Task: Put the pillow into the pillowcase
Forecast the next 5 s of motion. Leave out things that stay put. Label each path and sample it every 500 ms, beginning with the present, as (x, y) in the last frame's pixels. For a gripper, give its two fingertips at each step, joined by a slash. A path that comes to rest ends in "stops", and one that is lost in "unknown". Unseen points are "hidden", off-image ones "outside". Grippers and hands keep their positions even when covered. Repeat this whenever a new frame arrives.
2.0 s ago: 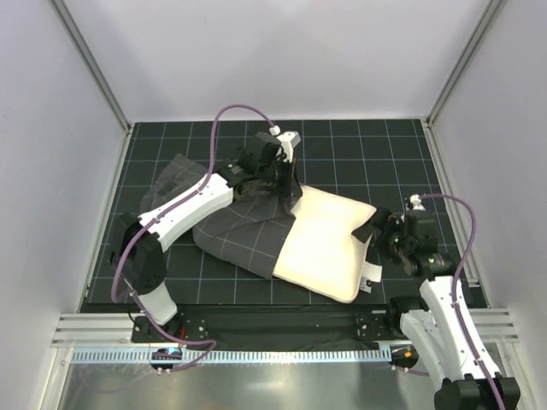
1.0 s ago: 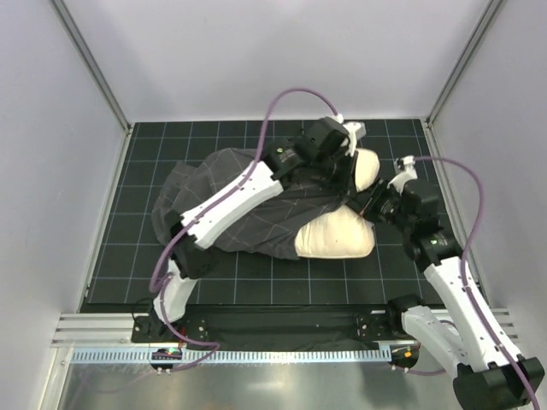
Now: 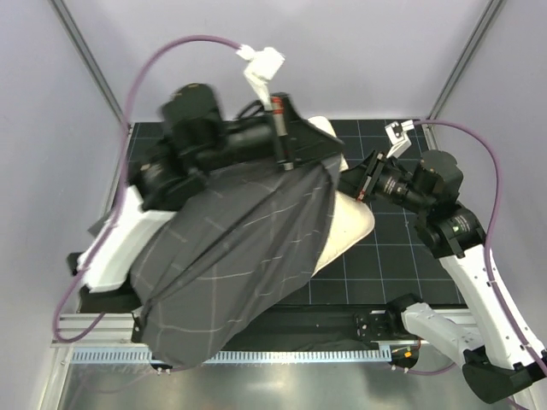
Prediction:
cream pillow: (280, 215) (309, 219) (299, 233) (299, 235) (299, 236) (295, 235) (284, 233) (284, 225) (285, 222) (272, 209) (265, 202)
grey checked pillowcase: (234, 255) (261, 231) (235, 227) (243, 225) (242, 225) (237, 225) (225, 224) (224, 212) (225, 200) (224, 184) (224, 178)
robot's left gripper: (344, 144)/(344, 144) (331, 159)/(331, 159) (315, 208)/(338, 222) (281, 244)/(306, 259) (296, 257)/(300, 259) (305, 273)/(305, 273) (283, 210)/(283, 210) (276, 186)/(276, 186) (261, 163)/(261, 163) (245, 150)/(245, 150) (237, 145)/(237, 145)
robot's right gripper: (325, 179)/(327, 179) (347, 202)/(349, 203) (359, 224)/(361, 225) (358, 232)/(360, 233) (358, 231)/(360, 233) (356, 233)/(358, 234) (331, 236)/(354, 244) (333, 236)/(353, 228) (329, 254)/(340, 230) (319, 244)/(335, 221) (293, 260)/(307, 229)

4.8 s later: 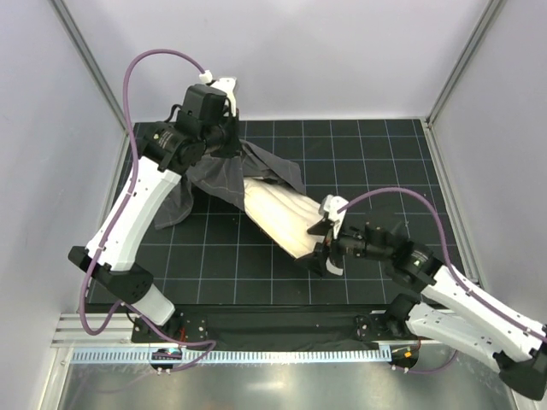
cream pillow: (266, 203) (263, 200) (263, 187) (281, 186) (268, 200) (270, 208) (272, 205) (302, 205) (318, 202) stops
grey checked pillowcase: (224, 179) (224, 174) (227, 164) (232, 171) (210, 209) (222, 200) (259, 162) (301, 165) (315, 163) stops
robot's left gripper: (239, 146)/(239, 146) (240, 149)/(240, 149) (262, 152)/(262, 152) (270, 133)/(271, 133) (335, 151)/(335, 151) (307, 136)/(307, 136) (354, 167)/(354, 167) (325, 150)/(350, 155) (266, 199)/(293, 211) (272, 205)/(298, 219) (294, 198)/(302, 203)
robot's right gripper: (296, 259)/(308, 230) (287, 263)/(302, 232) (295, 214)/(297, 211) (317, 165)/(321, 162) (296, 167)/(299, 166) (302, 195)/(305, 193) (293, 194)/(296, 193) (318, 204)/(320, 203) (347, 209)/(349, 209) (349, 210)/(352, 210) (350, 212)/(353, 212)

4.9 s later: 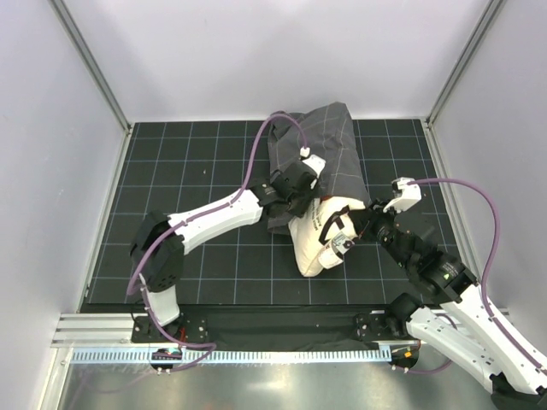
cream pillow: (322, 202) (324, 203) (295, 222) (282, 243) (272, 254) (265, 248) (251, 225) (254, 225) (246, 199) (255, 178) (309, 176)
grey checked pillowcase: (316, 164) (320, 163) (278, 192) (241, 224) (239, 225) (231, 217) (215, 207) (217, 207) (223, 178) (239, 150) (307, 173)
robot's left gripper: (292, 199)/(302, 206) (297, 189)/(297, 189) (300, 199)/(301, 199) (285, 203)/(285, 203) (284, 200)/(284, 200) (284, 206)/(284, 206) (260, 182)/(261, 182) (286, 202)/(286, 202) (317, 213)/(317, 213) (322, 172)/(322, 172) (329, 168)/(329, 168)
robot's right gripper: (350, 212)/(353, 212) (355, 212)/(358, 213) (350, 209)/(353, 210) (337, 209)/(359, 217) (335, 244)/(354, 255) (329, 242)/(331, 243) (317, 184)/(341, 193) (310, 245)/(326, 251) (281, 234)/(285, 235) (286, 201)/(289, 201) (298, 165)/(299, 165)

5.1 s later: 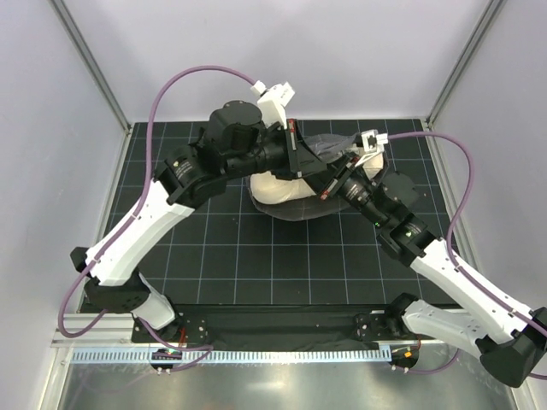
cream pillow: (315, 176) (304, 176) (284, 179) (289, 177) (286, 170) (285, 163) (283, 135) (295, 119) (304, 104) (272, 127) (251, 132)
grey checked pillowcase: (315, 176) (294, 160) (279, 156) (280, 154) (278, 154) (270, 156) (278, 151) (290, 144) (278, 106) (265, 166) (228, 140)
robot's left gripper: (327, 167)/(327, 167) (306, 142)/(306, 142) (289, 123)/(290, 123) (292, 120)/(292, 120) (290, 119)/(290, 119) (287, 116)/(287, 116) (223, 39)/(223, 39) (194, 15)/(194, 15) (184, 73)/(184, 72) (134, 2)/(134, 2) (182, 101)/(182, 101)
robot's right gripper: (297, 166)/(299, 166) (310, 192)/(321, 192) (337, 209)/(353, 212) (309, 229)/(324, 232) (294, 199)/(308, 203) (302, 185)/(303, 186) (368, 83)/(368, 83) (347, 94)/(348, 94) (378, 25)/(378, 25) (328, 91)/(329, 91) (343, 58)/(344, 58)

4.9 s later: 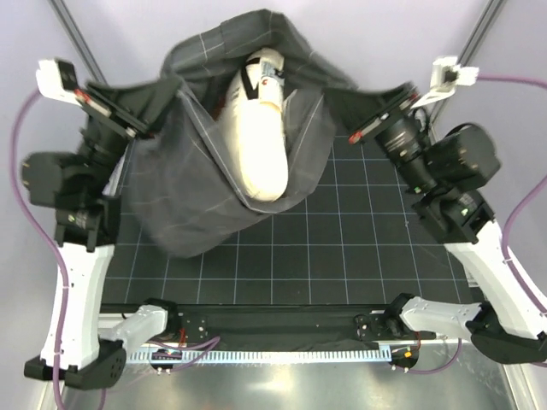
grey checked pillowcase: (232, 137) (213, 153) (209, 174) (246, 191) (226, 180) (196, 158) (230, 177) (275, 208) stops
robot's left gripper: (177, 76)/(177, 76) (168, 46)/(168, 46) (115, 15)/(114, 15) (214, 90)/(214, 90) (145, 44)/(145, 44) outside (297, 108)/(297, 108) (354, 169)/(372, 167) (263, 139)/(289, 136) (197, 200)/(226, 194) (168, 223)/(199, 221)
robot's right gripper: (329, 83)/(330, 83) (366, 31)/(367, 31) (302, 87)/(303, 87) (327, 120)/(328, 120) (284, 122)/(284, 122) (246, 110)/(246, 110) (327, 153)/(328, 153) (381, 155)/(397, 171) (370, 172)/(387, 185) (364, 195)/(384, 199) (385, 214)/(411, 213)

